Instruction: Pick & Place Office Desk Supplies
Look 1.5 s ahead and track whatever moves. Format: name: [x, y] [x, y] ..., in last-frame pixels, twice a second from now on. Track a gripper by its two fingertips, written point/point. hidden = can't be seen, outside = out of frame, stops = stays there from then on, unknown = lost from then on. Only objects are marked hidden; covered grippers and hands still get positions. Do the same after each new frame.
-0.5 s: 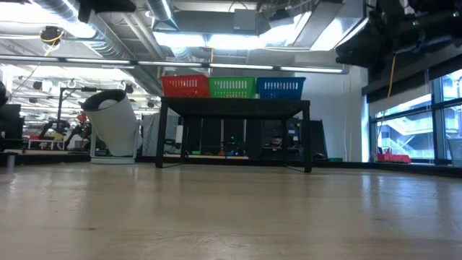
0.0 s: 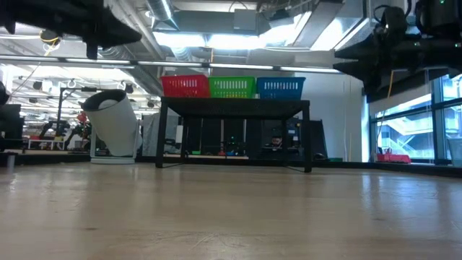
robot's left gripper: [142, 39]/[143, 38] [143, 67]/[143, 66] [140, 84]/[141, 83] [135, 101]/[136, 100]
robot's right gripper: [333, 55]/[331, 66] [336, 61]/[333, 73] [337, 69]/[335, 80] [338, 81]/[336, 92]

